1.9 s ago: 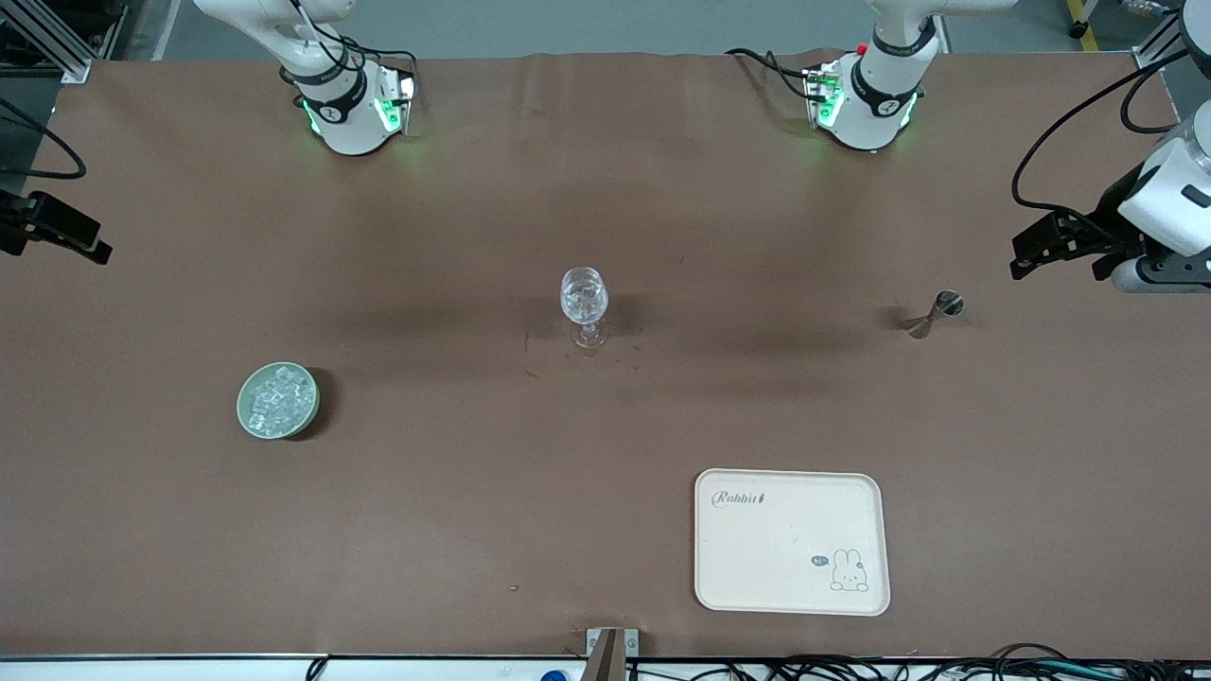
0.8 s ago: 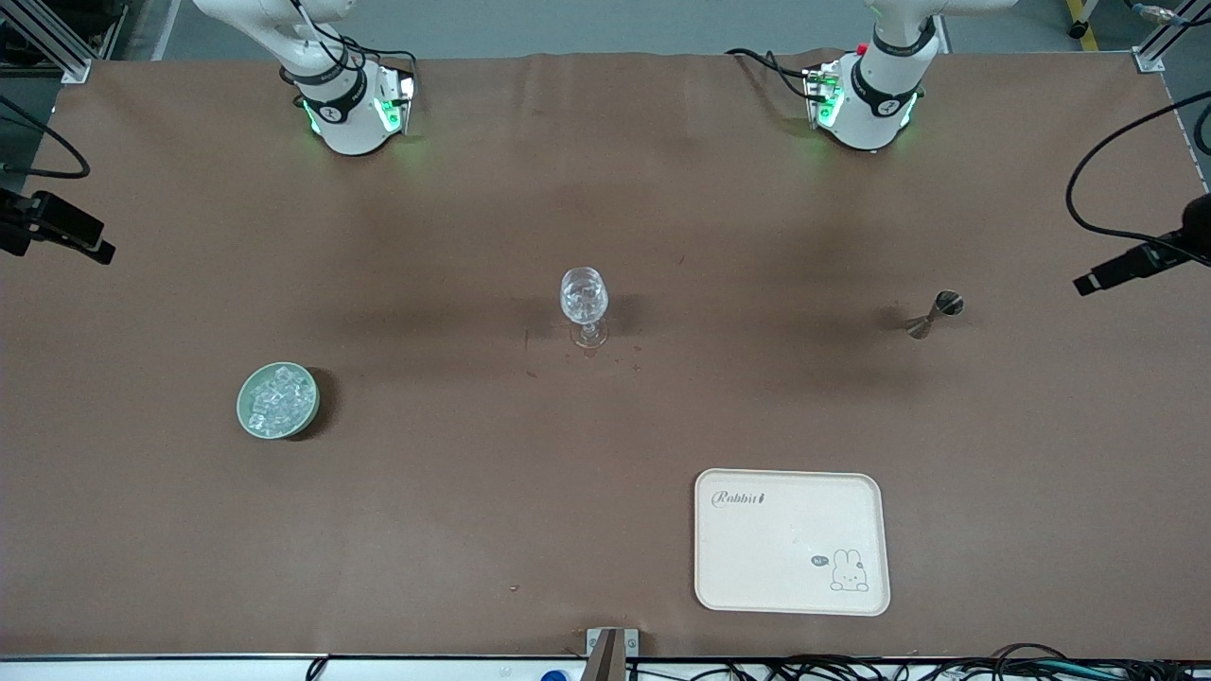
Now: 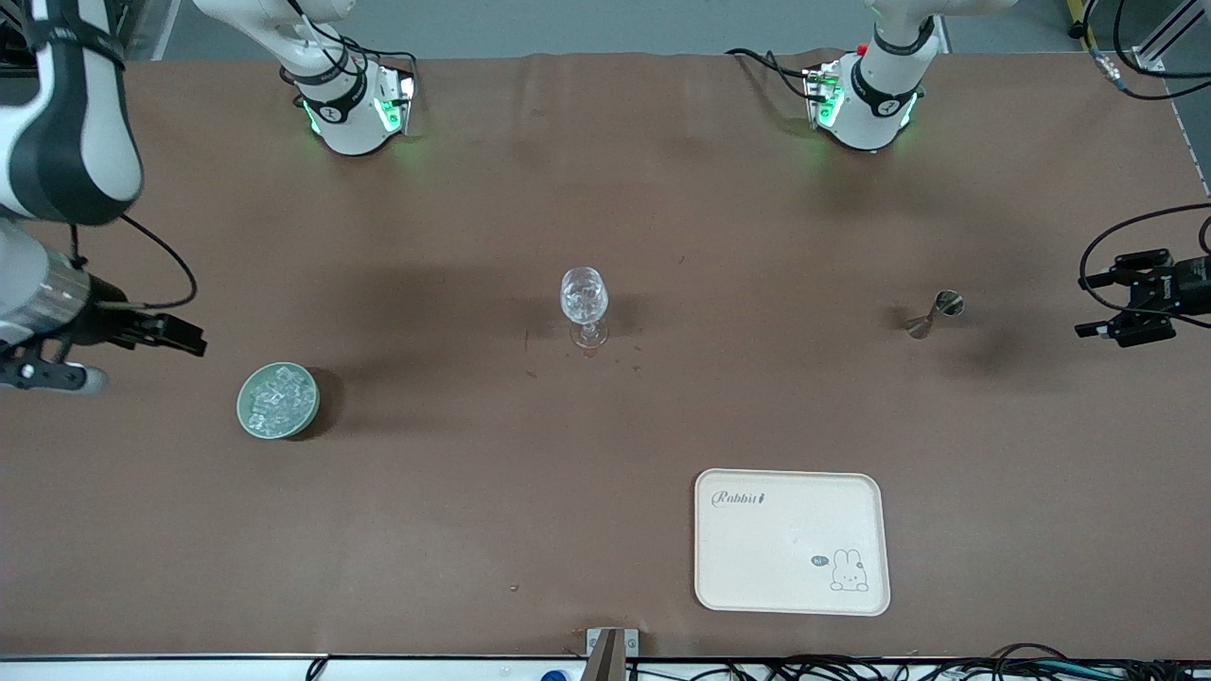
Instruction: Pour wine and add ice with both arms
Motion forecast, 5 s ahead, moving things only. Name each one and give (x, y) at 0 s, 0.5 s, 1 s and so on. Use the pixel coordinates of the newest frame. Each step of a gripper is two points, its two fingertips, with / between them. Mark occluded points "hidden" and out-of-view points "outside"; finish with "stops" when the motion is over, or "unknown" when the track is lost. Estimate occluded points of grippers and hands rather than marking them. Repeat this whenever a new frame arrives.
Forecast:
steel jigger: (935, 314) (935, 314) (935, 314) (935, 314) (935, 314) (935, 314) (935, 314) (935, 314) (952, 309) (964, 303) (908, 287)
clear ice cube: (282, 393) (282, 393) (282, 393) (282, 393) (282, 393) (282, 393) (279, 395) (236, 395) (157, 364) (70, 302) (47, 280)
robot's left gripper: (1077, 331)/(1079, 287) (1030, 337)/(1022, 290) (992, 333)/(984, 286) (957, 341)/(947, 296) (939, 338)/(927, 296) (929, 336)/(919, 300) (930, 333)/(922, 304) (927, 325)/(923, 312) (941, 320)/(938, 309) (955, 316)/(951, 305) (936, 300)/(934, 287)
robot's right gripper: (135, 342)/(199, 349) (192, 387)/(248, 391) (225, 400)/(270, 402) (249, 392)/(280, 393) (255, 391)/(282, 393) (261, 391)/(282, 393) (263, 393)/(281, 394) (225, 393)/(245, 394) (144, 356)/(169, 358) (57, 289)/(86, 292) (44, 278)/(74, 282)

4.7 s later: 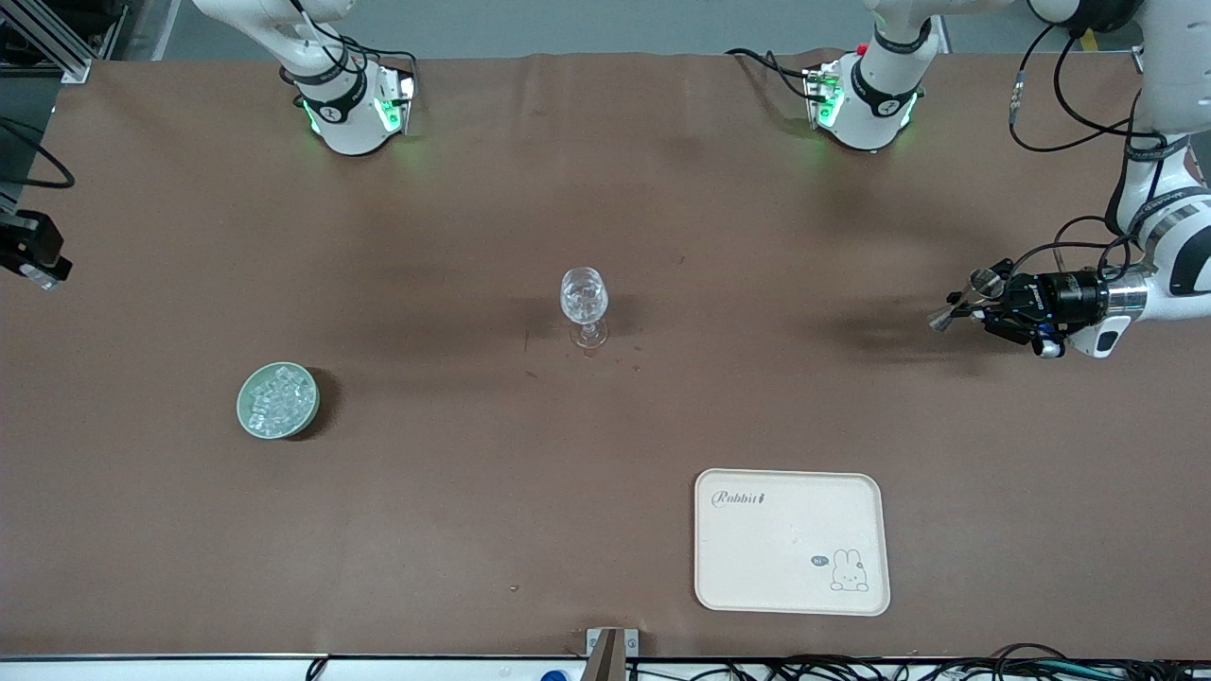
steel jigger: (965, 301) (880, 281) (795, 261) (712, 252) (645, 275) (619, 291) (613, 292) (605, 293) stops
clear ice cube: (42, 278) (50, 282) (58, 285) (65, 287) (68, 286) stops
robot's left gripper: (952, 311)/(949, 300) (920, 297)/(919, 284) (832, 261)/(834, 249) (696, 260)/(700, 247) (644, 292)/(648, 280) (623, 308)/(627, 297) (619, 310)/(623, 299) stops
robot's right gripper: (35, 269)/(65, 272) (53, 284)/(82, 286) (54, 278)/(83, 281) (57, 278)/(86, 280) stops

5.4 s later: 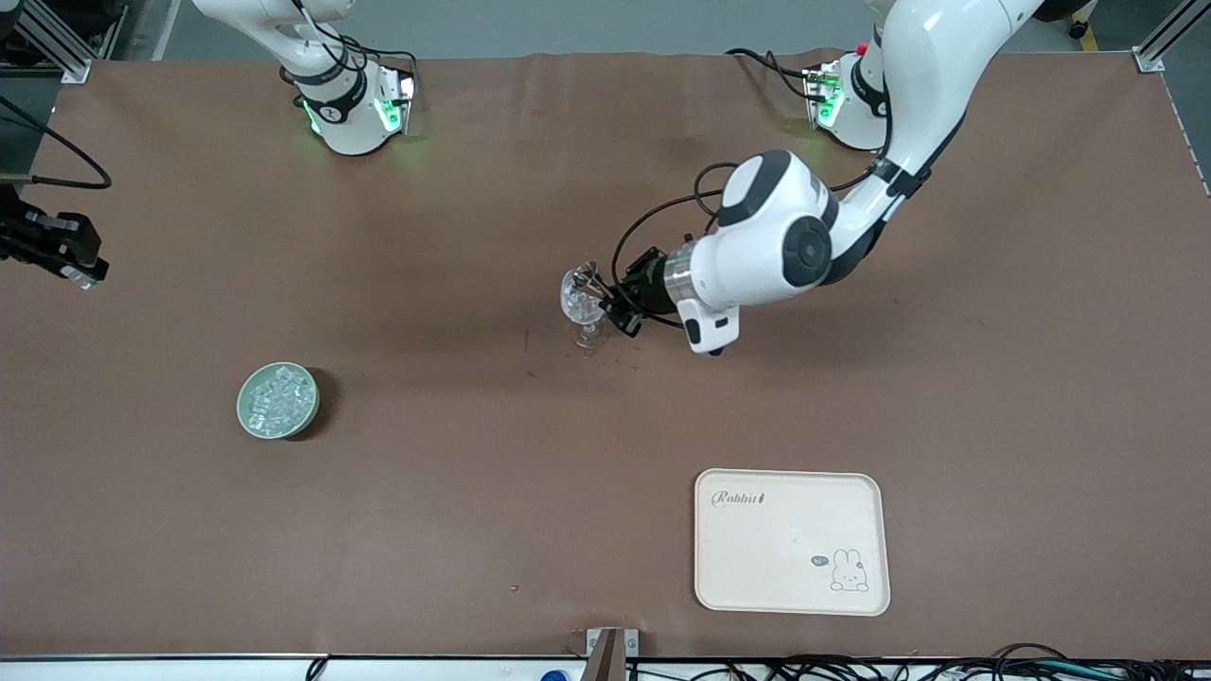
steel jigger: (594, 288) (667, 321) (739, 399) (804, 473) (837, 511) (846, 519) stops
clear ice cube: (81, 280) (191, 270) (369, 264) (536, 262) (581, 280) (592, 295) stops
robot's left gripper: (602, 305)/(607, 294) (669, 342)/(672, 329) (742, 427)/(741, 413) (794, 487)/(788, 474) (832, 524)/(825, 512) (843, 532)/(835, 521) (862, 542)/(836, 510) (901, 529)/(866, 478) (947, 493)/(932, 437) (1020, 509)/(1007, 451) (965, 427)/(1016, 404)
robot's right gripper: (73, 271)/(102, 272) (183, 261)/(210, 264) (389, 232)/(412, 239) (518, 249)/(539, 256) (554, 266)/(573, 273) (563, 281)/(582, 287) (565, 284)/(584, 290) (566, 282)/(584, 289) (561, 281)/(589, 290) (546, 277)/(600, 296) (406, 273)/(472, 296)

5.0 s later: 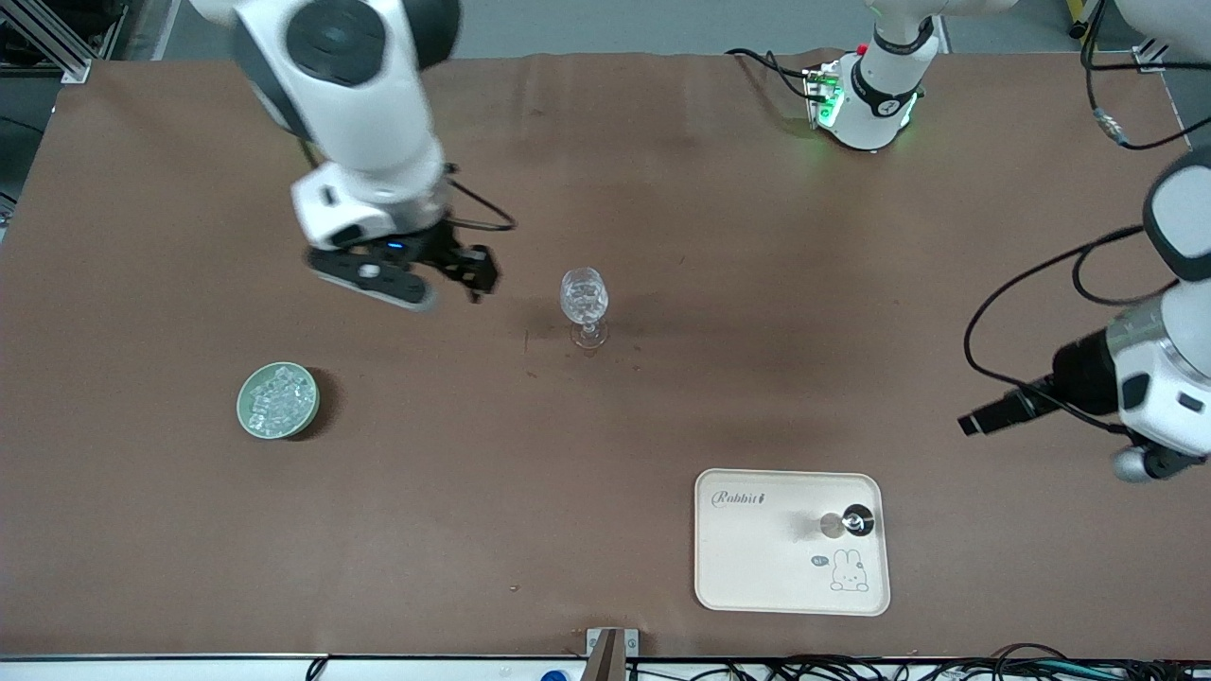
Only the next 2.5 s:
robot's left gripper: (964, 425)/(1016, 403) (937, 311)/(1008, 307) (934, 273)/(1008, 275) (960, 278)/(1034, 283) (970, 283)/(1048, 289) (967, 280)/(1044, 285)
robot's right gripper: (403, 273)/(469, 296) (152, 290)/(231, 314) outside/(75, 289) (6, 277)/(92, 285) stops

